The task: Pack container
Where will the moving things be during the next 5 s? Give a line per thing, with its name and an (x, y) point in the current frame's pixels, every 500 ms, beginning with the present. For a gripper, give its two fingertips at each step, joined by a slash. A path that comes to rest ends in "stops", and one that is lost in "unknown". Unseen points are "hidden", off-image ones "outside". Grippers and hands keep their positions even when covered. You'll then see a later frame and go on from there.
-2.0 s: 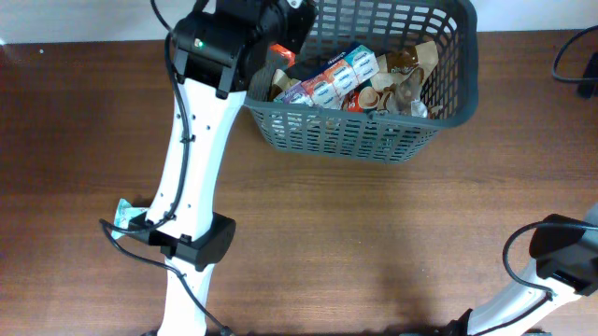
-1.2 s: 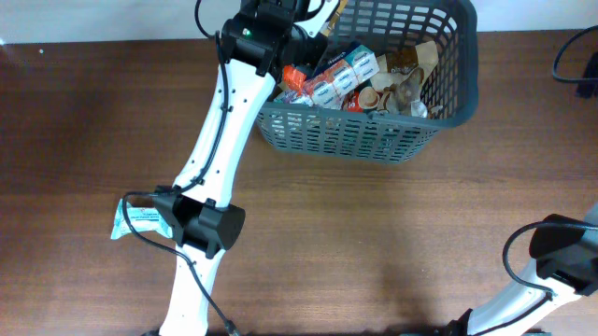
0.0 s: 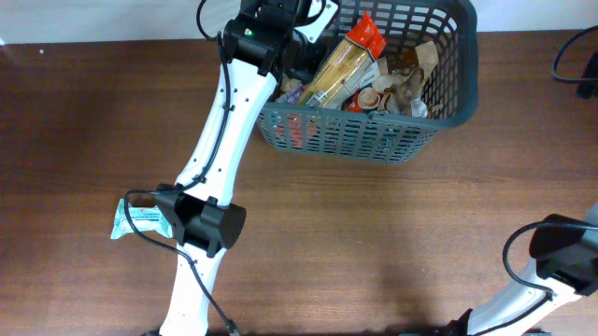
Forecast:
robot's left gripper: (306, 48)/(318, 56) (277, 4)/(303, 17) outside (63, 48)/(91, 33) (91, 86)/(118, 75) (90, 183)/(119, 165) (130, 212)/(143, 188) (136, 235)/(140, 207) (136, 236)/(141, 205) (139, 237)/(144, 206) (141, 235)/(147, 206)

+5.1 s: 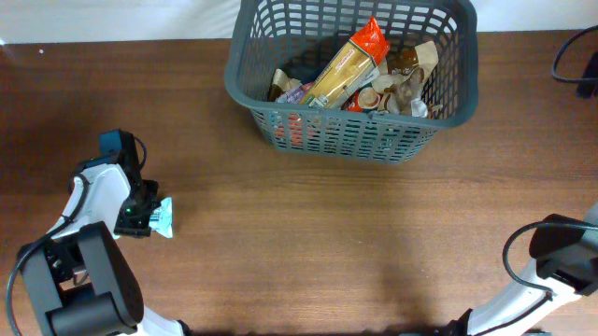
spaghetti pack with orange ends: (335, 82) (335, 82) (335, 82) (336, 84) (340, 91) stops
small teal packet: (142, 218) (143, 218) (142, 216) (132, 76) hidden (290, 13) (300, 27) (305, 58) (300, 73) (291, 74) (288, 74)
robot's left gripper: (141, 234)/(147, 206) (148, 230)/(151, 218) (149, 220)/(149, 218) (120, 76)/(122, 74) outside outside (319, 29)/(322, 30) (306, 51)/(314, 53) (297, 44)/(323, 50) outside outside

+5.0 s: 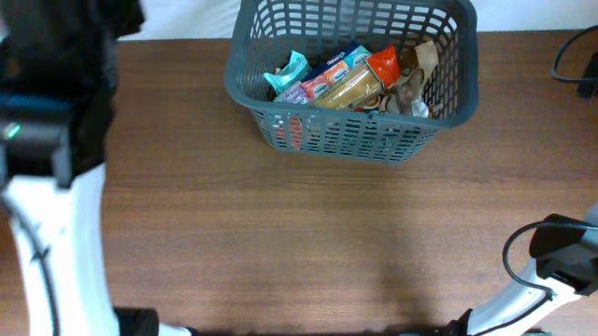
robot's left gripper: outside (36, 88)/(87, 77) outside/(62, 138) outside/(72, 134) stops
robot's right gripper: (588, 86)/outside (588, 86)/outside (588, 86)/outside (588, 86)/outside (588, 86)/outside (586, 85)/outside (525, 86)/(595, 88) (512, 170)/(582, 173) (536, 116)/outside (455, 129)/(522, 117) (436, 166)/(496, 155)

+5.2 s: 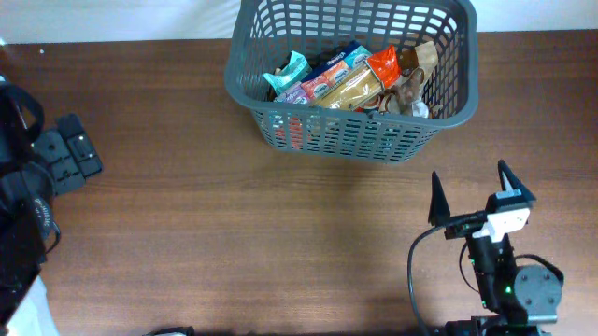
robot's left gripper: outside/(72, 134) outside/(72, 134) outside/(72, 134) outside/(72, 134) outside/(72, 134) outside/(72, 134) outside/(72, 134) outside/(72, 134) outside/(67, 103) (75, 146)/(144, 134) (92, 183)/(153, 173)
robot's right gripper: (437, 174)/(496, 163) (440, 184)/(501, 173) (440, 192)/(502, 182) (431, 194)/(490, 184) (419, 202)/(471, 192) (417, 206)/(468, 196) stops

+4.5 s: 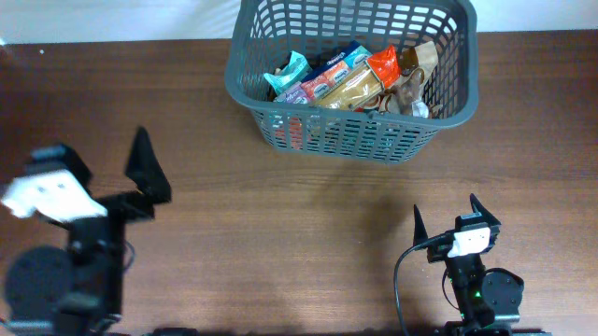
robot's left gripper: (75, 146)/(144, 134) (92, 183)/(153, 173) (121, 201)/(174, 191) (136, 203)/(187, 195) (158, 210)/(205, 206) stops

